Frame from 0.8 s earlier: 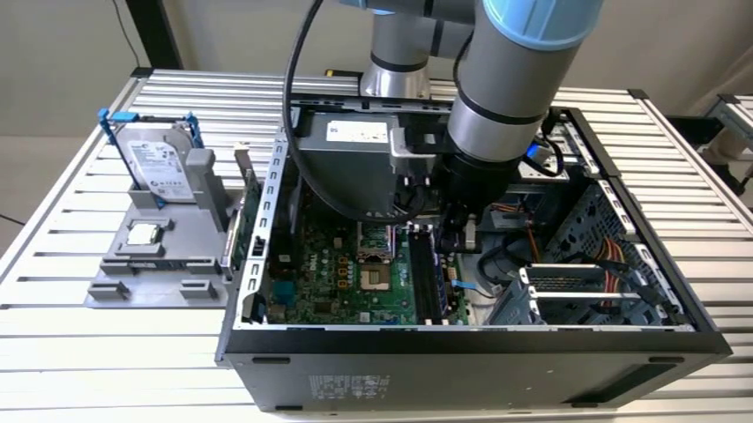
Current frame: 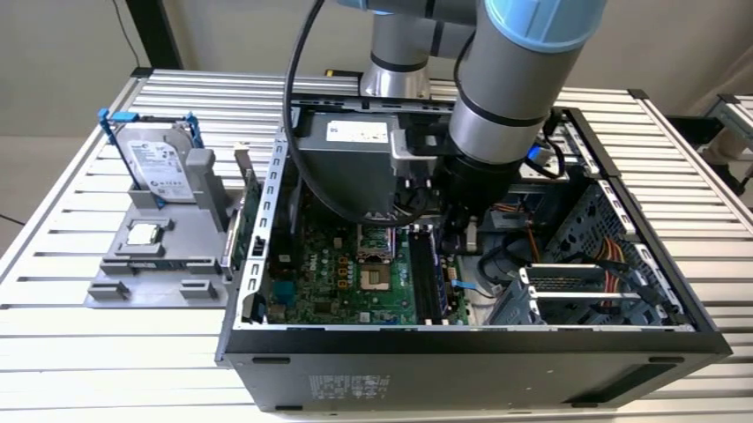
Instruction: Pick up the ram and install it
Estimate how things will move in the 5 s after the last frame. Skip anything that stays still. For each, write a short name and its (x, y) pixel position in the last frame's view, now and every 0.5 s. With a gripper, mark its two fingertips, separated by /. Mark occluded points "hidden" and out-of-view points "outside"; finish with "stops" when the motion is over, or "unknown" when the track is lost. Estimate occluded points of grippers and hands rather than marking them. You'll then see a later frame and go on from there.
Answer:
gripper: (444, 251)/(444, 251) (444, 253)/(444, 253) (445, 255)/(445, 255) (445, 255)/(445, 255) (444, 257)/(444, 257) (443, 260)/(443, 260) (442, 263)/(442, 263) stops

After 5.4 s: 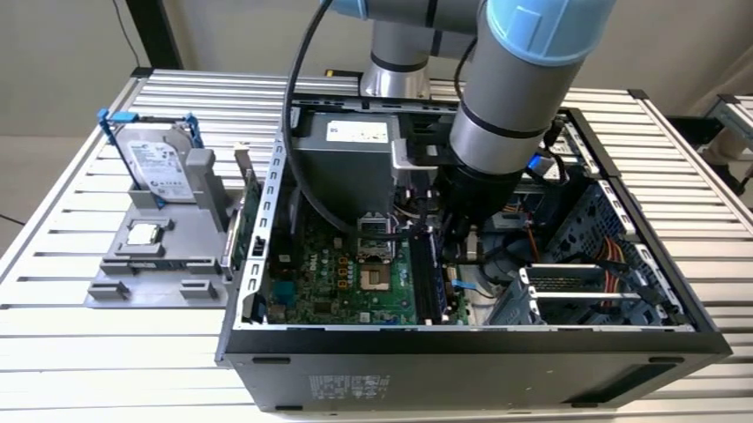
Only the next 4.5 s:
gripper: (443, 260)/(443, 260) (446, 254)/(446, 254) (446, 252)/(446, 252) (446, 251)/(446, 251) (448, 249)/(448, 249) (450, 243)/(450, 243) (451, 239)/(451, 239) (454, 232)/(454, 232) (456, 225)/(456, 225) (456, 225)/(456, 225)

